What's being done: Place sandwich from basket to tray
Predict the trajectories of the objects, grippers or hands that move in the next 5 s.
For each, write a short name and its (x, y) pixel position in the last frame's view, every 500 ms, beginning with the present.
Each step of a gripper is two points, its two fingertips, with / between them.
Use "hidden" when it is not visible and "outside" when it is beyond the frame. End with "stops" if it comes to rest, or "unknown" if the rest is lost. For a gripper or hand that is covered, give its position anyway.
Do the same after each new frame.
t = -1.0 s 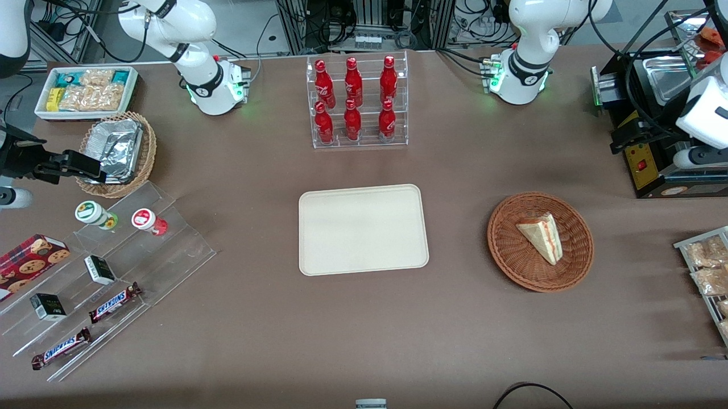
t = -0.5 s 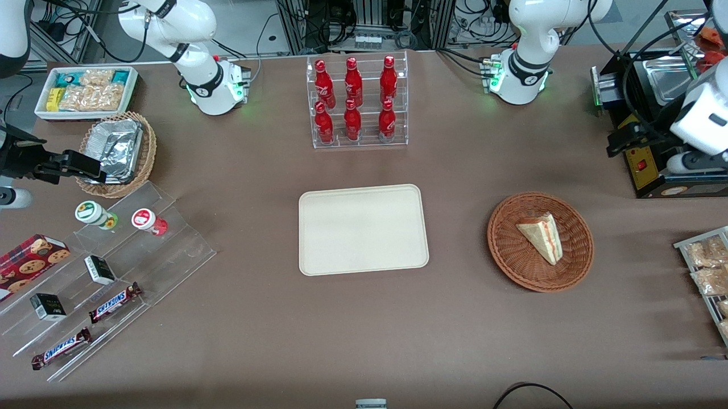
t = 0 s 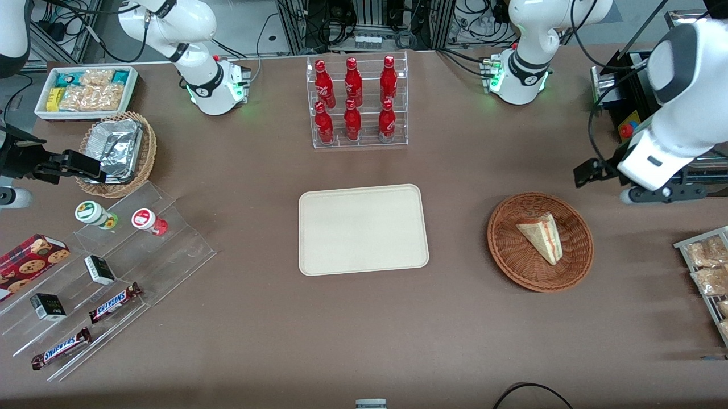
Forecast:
triangular sandwich: (543, 236) (543, 236) (543, 236) (543, 236) (543, 236) (543, 236) (550, 238) (538, 218) (464, 200) (404, 205) (368, 216)
gripper: (578, 184)/(619, 182) (558, 218)/(589, 205) (544, 234)/(570, 218) (540, 235)/(563, 218) (533, 238)/(556, 222) (533, 236)/(548, 225) (545, 232)/(552, 227) (536, 207)/(543, 204) (458, 180)/(465, 179) (395, 187)/(402, 186) (363, 204)/(369, 204)

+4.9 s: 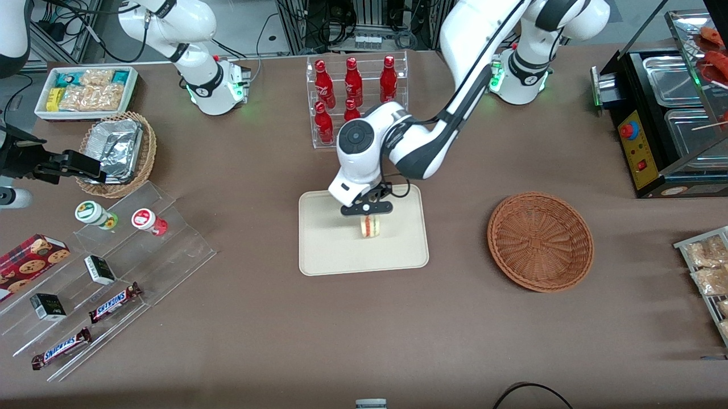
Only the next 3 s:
gripper: (366, 202)/(372, 201) (359, 207)/(364, 207) (355, 209)/(368, 208) (352, 205)/(385, 200) (411, 185)/(450, 176) (484, 176)/(528, 169) (549, 168)/(596, 165)

